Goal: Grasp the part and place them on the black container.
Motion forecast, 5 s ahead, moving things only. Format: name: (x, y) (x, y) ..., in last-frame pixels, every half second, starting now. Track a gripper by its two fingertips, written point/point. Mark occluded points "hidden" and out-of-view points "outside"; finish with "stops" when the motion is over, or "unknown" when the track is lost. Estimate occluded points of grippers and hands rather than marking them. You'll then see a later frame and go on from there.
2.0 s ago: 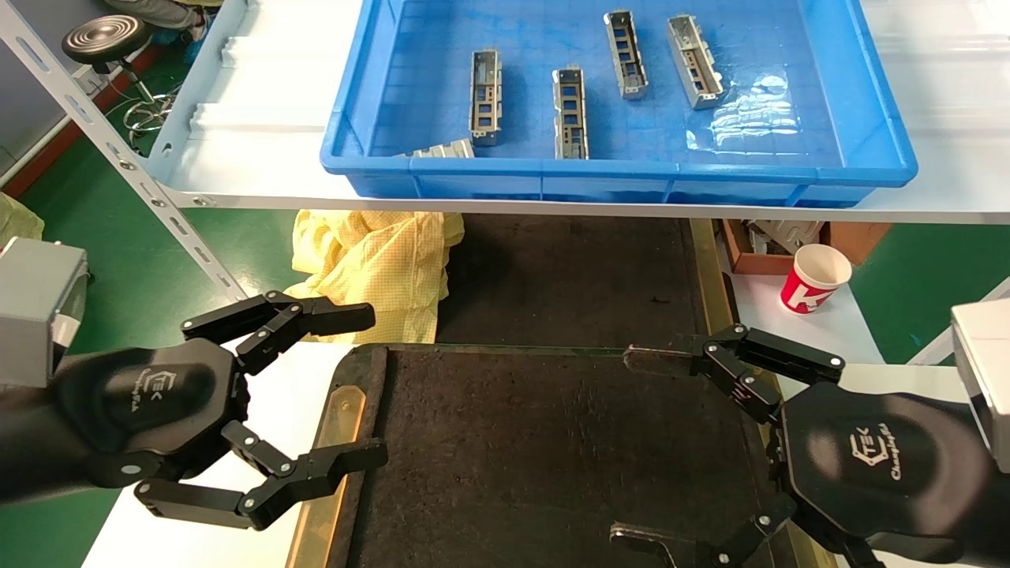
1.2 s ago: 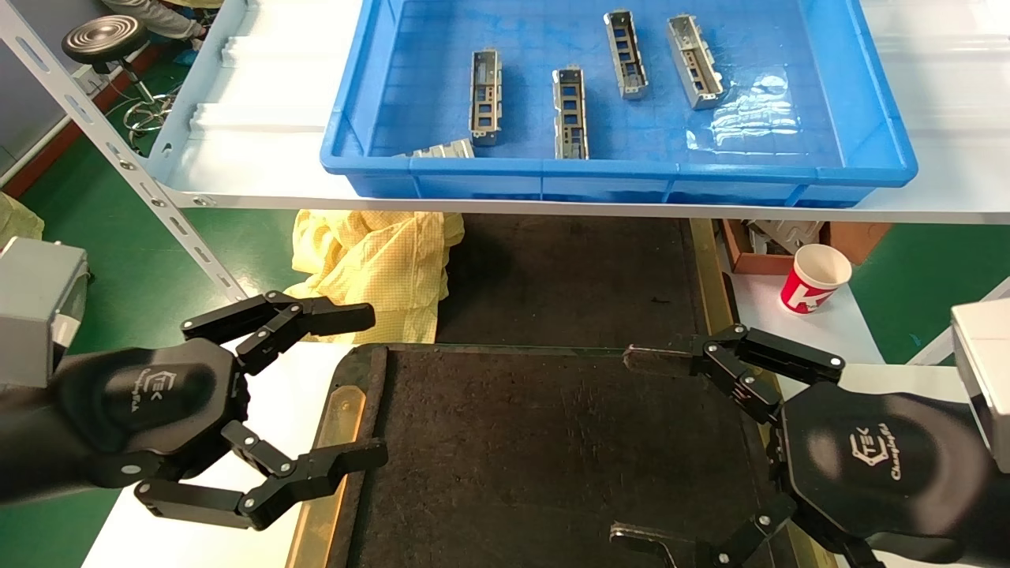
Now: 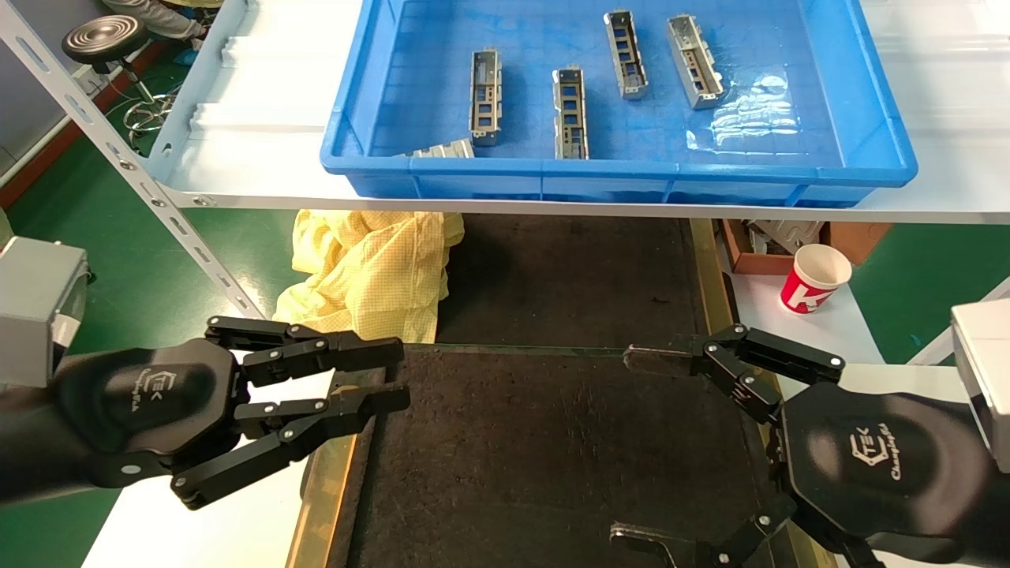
slotted metal part: (625, 54) (625, 54) (625, 54) (625, 54) (625, 54) (625, 54) (625, 54) (619, 56) hidden hidden (563, 99)
robot's left gripper: (362, 388)/(360, 342) (365, 369)/(365, 358) (365, 366)/(365, 361) (365, 369)/(365, 358) (363, 386)/(360, 343) (351, 413)/(348, 324) (342, 427)/(339, 316) stops
robot's right gripper: (642, 510)/(646, 369) (643, 490)/(649, 353) (663, 143)/(704, 75) (646, 1)/outside (611, 27)/(665, 1) (594, 59)/(648, 36) (589, 66)/(638, 46) (597, 71)/(628, 58) (618, 13)/(633, 6) outside (616, 117)/(622, 100)

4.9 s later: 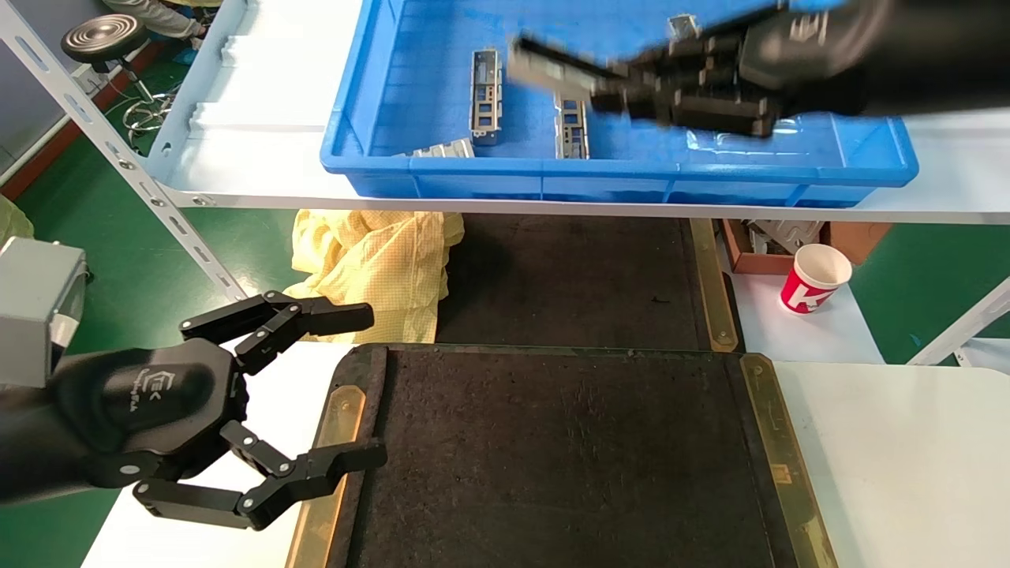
slotted metal part: (571, 76) (528, 193) (485, 311) (458, 377) (445, 395) (435, 403) (425, 412) stops
robot's right gripper: (617, 83)/(625, 67) (592, 254)/(595, 233) (518, 326)/(519, 307) (468, 382)/(469, 364) (455, 386)/(457, 371) (435, 411)/(438, 395) (428, 424)/(431, 408) (431, 428)/(434, 412) (429, 407)/(433, 382) (431, 384)/(444, 338) (435, 392)/(457, 325)

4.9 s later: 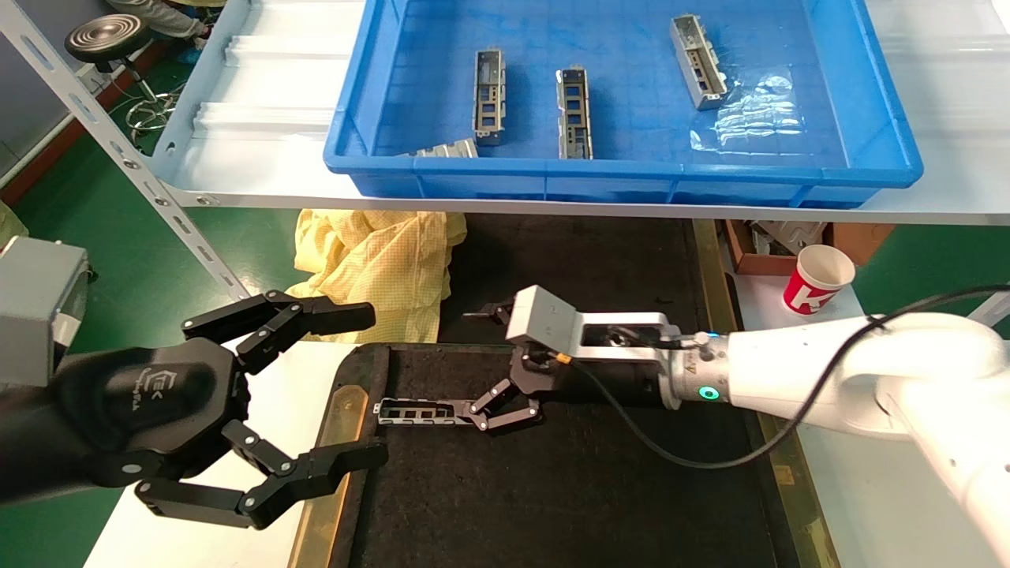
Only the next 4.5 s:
robot's right gripper: (433, 392)/(453, 328) (455, 385)/(483, 313) (507, 386)/(534, 304) (580, 430)/(597, 324) (644, 521)/(647, 376) (645, 523)/(648, 377) (642, 516)/(645, 373) stops

